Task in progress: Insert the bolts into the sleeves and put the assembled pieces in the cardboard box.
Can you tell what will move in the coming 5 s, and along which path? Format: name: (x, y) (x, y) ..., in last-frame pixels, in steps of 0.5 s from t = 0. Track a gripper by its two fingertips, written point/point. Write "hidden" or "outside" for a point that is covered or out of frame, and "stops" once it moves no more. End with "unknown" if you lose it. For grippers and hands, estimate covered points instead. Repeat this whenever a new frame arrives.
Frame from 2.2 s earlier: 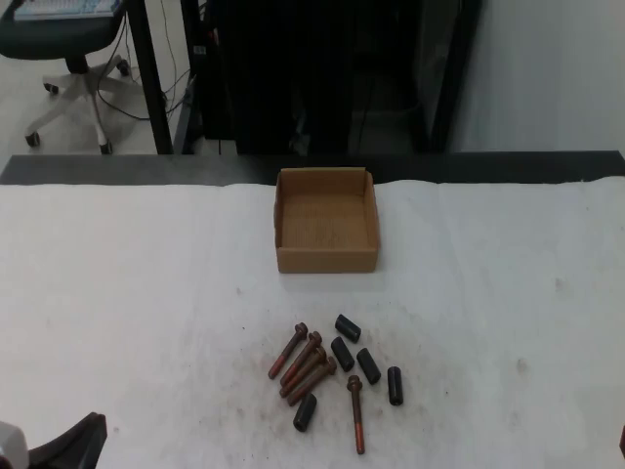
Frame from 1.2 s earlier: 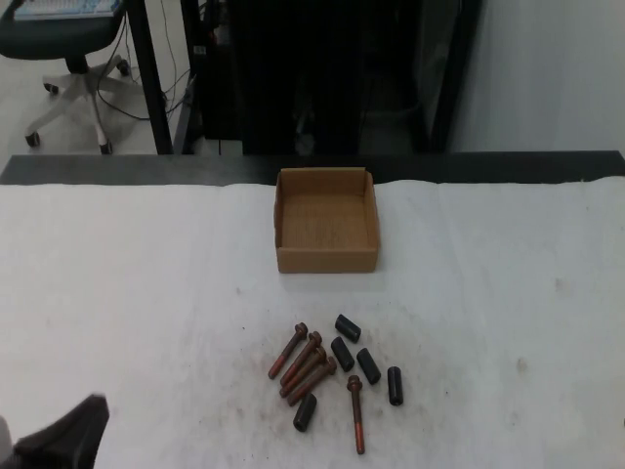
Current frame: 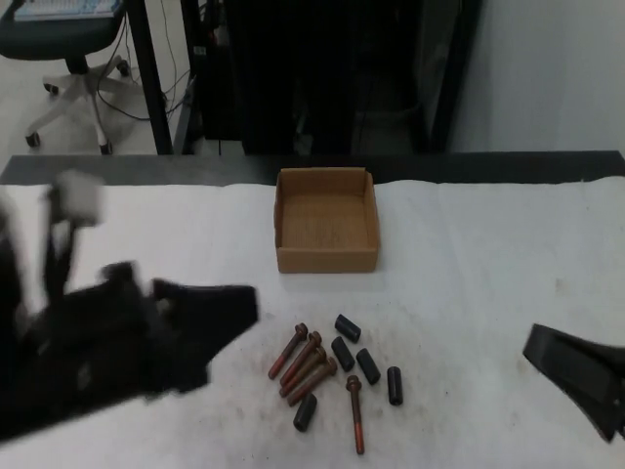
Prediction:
rusty bolt: (288, 351) (288, 351) (288, 351) (288, 351) (288, 351) (288, 351) (288, 351) (288, 351) (288, 351) (288, 351) (279, 330)
left gripper: (253, 293)/(255, 314) (328, 278)/(325, 295) (319, 264)/(315, 283) (288, 274)/(284, 291) (289, 325)/(285, 339) (300, 328)/(303, 338) (307, 338)/(319, 346) (299, 355)/(319, 368) (292, 353)/(315, 370) (287, 344)/(307, 358) (279, 321)/(292, 330)
right gripper: (535, 330)/(527, 350) (457, 298)/(457, 317) (466, 228)/(465, 245) (482, 269)/(482, 288) (493, 337)/(497, 358) (470, 308)/(471, 326) (451, 284)/(451, 300) (450, 280)/(450, 297) stops

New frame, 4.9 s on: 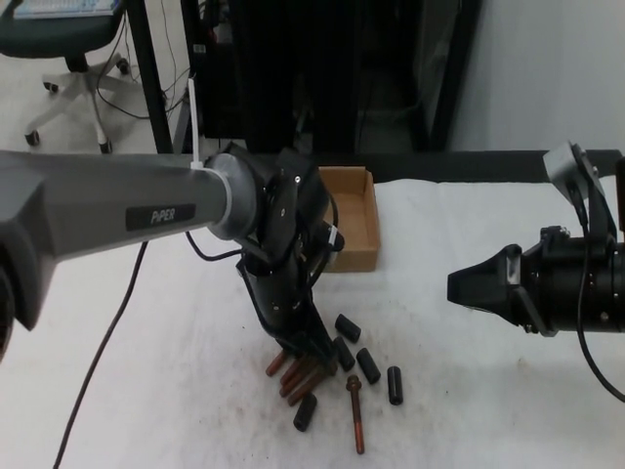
rusty bolt: (288, 351) (224, 198) (186, 352) (171, 354) (181, 362) (180, 376) (179, 391) (179, 404) (179, 399) (179, 393) (180, 388)
left gripper: (288, 342)/(301, 352) (223, 183)/(237, 191) (192, 325)/(198, 342) (188, 320)/(184, 343) (199, 330)/(195, 352) (198, 345)/(194, 366) (197, 359)/(193, 380) (196, 372)/(192, 393) (197, 367)/(193, 388) (197, 361)/(193, 382) (197, 357)/(193, 377)
right gripper: (450, 279)/(450, 296) (424, 285)/(427, 302) (368, 300)/(376, 316) (361, 333)/(368, 343) (346, 310)/(354, 320) (346, 316)/(349, 327) (347, 321)/(344, 334) (348, 326)/(339, 340) stops

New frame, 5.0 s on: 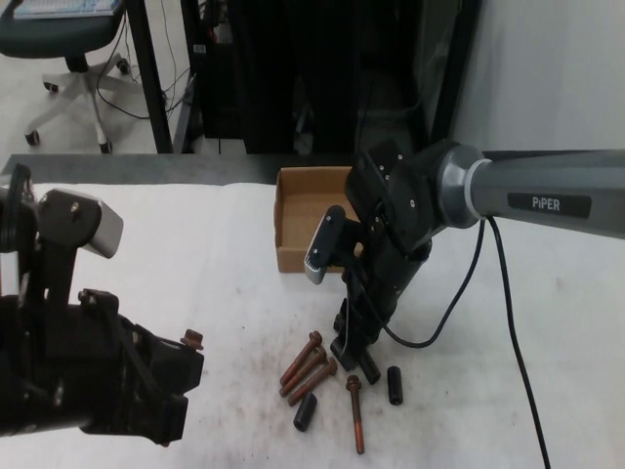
rusty bolt: (180, 388) (180, 389) (180, 391) (191, 376) (246, 270) (301, 164) (339, 94) (353, 79) (366, 64) (372, 70) (375, 87)
black sleeve: (346, 329) (345, 329) (345, 328) (345, 324) (347, 310) (349, 296) (354, 269) (364, 223) (374, 177) stops
left gripper: (197, 357)/(193, 377) (197, 358)/(193, 378) (197, 360)/(193, 381) (207, 343)/(204, 365) (256, 233)/(257, 256) (305, 123)/(310, 147) (341, 50)/(348, 75) (357, 35)/(364, 61) (373, 20)/(380, 46) (377, 25)/(384, 52) (381, 40)/(387, 67)
right gripper: (351, 323)/(341, 340) (350, 323)/(340, 338) (350, 323)/(340, 337) (350, 319)/(340, 333) (350, 301)/(342, 320) (350, 283)/(344, 307) (356, 255)/(348, 281) (368, 209)/(356, 236) (380, 164)/(365, 192) stops

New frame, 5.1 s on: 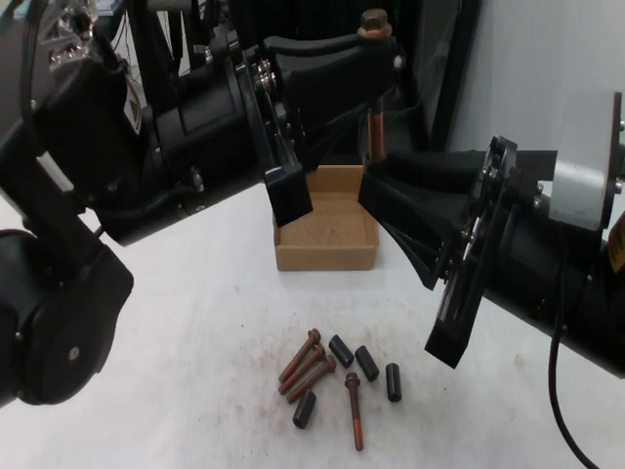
rusty bolt: (376, 90) (378, 106) (377, 134) (379, 163) (392, 147) (376, 128) (323, 192) (312, 221) (310, 227) hidden hidden
black sleeve: (376, 176) (378, 166) (379, 164) (379, 165) (391, 133) (375, 118) (322, 187) (312, 219) (310, 226) hidden hidden
left gripper: (382, 43)/(388, 70) (383, 61)/(389, 87) (378, 86)/(389, 118) (361, 44)/(384, 78) (299, 31)/(324, 68) (212, 154)/(226, 192) (189, 296)/(202, 331) (187, 301)/(200, 337) (276, 318)/(274, 354) (296, 309)/(315, 320) (294, 331)/(316, 337)
right gripper: (384, 163)/(366, 190) (386, 153)/(369, 180) (387, 152)/(369, 179) (387, 152)/(369, 179) (396, 120)/(381, 145) (378, 110)/(368, 126) (328, 182)/(315, 189) (331, 172)/(312, 177) (421, 41)/(420, 56) (585, 123)/(585, 141) (605, 249)/(606, 269)

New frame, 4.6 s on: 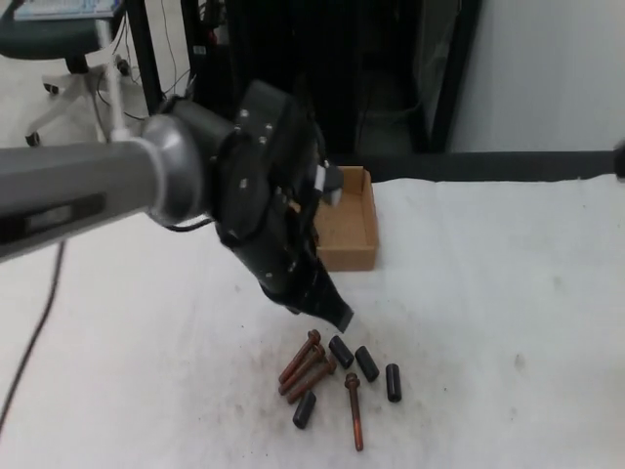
rusty bolt: (300, 356) (300, 356) (300, 356) (303, 358) (303, 358) (303, 358) (303, 358) (303, 358) (302, 356) (293, 351) (287, 347)
left gripper: (296, 306)/(321, 311) (293, 337)/(314, 344) (296, 340)/(315, 352) (291, 352)/(311, 364) (301, 318)/(316, 320) (303, 332)/(320, 336) (306, 346)/(323, 352) (306, 351)/(323, 358) (305, 356)/(321, 363) (294, 348)/(315, 358) (287, 338)/(309, 348)
right gripper: (620, 151)/(619, 170) (602, 274)/(603, 294) (598, 273)/(600, 295) (598, 273)/(600, 295) (597, 263)/(598, 285) (595, 259)/(596, 282) stops

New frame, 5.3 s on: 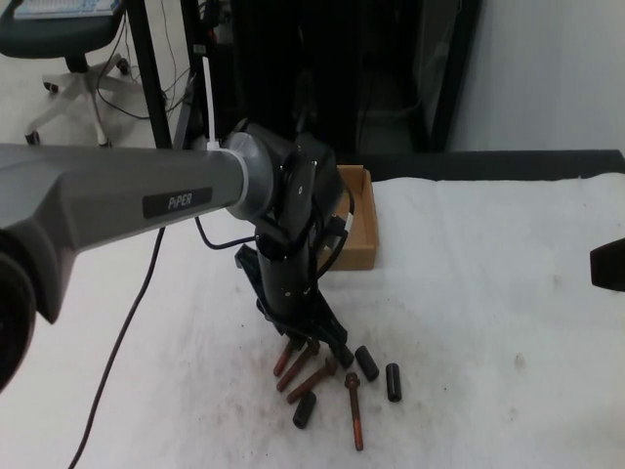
rusty bolt: (290, 349) (290, 349) (290, 349) (278, 335) (211, 272) (180, 308) (156, 367) (156, 379) (155, 391) stops
left gripper: (290, 336)/(309, 344) (289, 340)/(307, 347) (287, 343)/(306, 351) (277, 327)/(290, 335) (211, 255)/(228, 265) (182, 279)/(197, 294) (161, 328)/(173, 347) (162, 340)/(173, 359) (162, 352)/(174, 370) stops
right gripper: (593, 256)/(595, 278) (593, 260)/(595, 283) (594, 265)/(596, 287) (573, 276)/(575, 298) (481, 285)/(484, 305) (405, 297)/(398, 300) (333, 309)/(312, 291) (339, 324)/(319, 314) (345, 340)/(325, 338) (349, 348)/(331, 355) (351, 348)/(333, 360)

